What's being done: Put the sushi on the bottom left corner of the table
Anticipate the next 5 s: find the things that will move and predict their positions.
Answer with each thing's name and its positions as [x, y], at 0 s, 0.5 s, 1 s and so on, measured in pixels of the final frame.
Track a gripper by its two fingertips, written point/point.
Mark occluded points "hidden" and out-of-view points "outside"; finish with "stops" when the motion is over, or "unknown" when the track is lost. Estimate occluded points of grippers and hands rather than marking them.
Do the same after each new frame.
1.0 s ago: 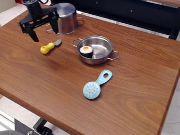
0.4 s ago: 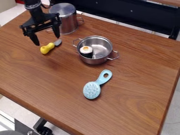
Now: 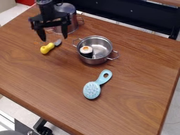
sushi roll: [86, 53] [86, 53] [86, 53] [86, 53] [86, 53] [86, 53] [86, 53] [87, 53] [89, 43] [76, 37] [50, 34]
black robot gripper: [44, 41]/[66, 38] [60, 28]/[78, 31] [72, 32]/[87, 39] [79, 39]/[92, 48] [82, 44]/[94, 54] [83, 47]/[94, 56] [84, 49]/[93, 56] [85, 50]/[92, 56] [87, 41]/[94, 46] [73, 34]/[81, 40] [47, 32]/[55, 37]

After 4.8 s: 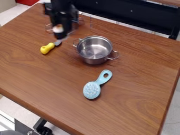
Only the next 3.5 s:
sushi roll: [60, 32] [35, 37] [15, 44] [3, 53] [3, 57] [3, 62] stops
black robot gripper: [57, 30]/[65, 35] [33, 35]/[41, 40] [12, 42]/[20, 47] [0, 50]/[8, 56] [1, 55]/[12, 61] [1, 58]/[15, 66] [10, 53]/[24, 61] [26, 45]/[41, 51]

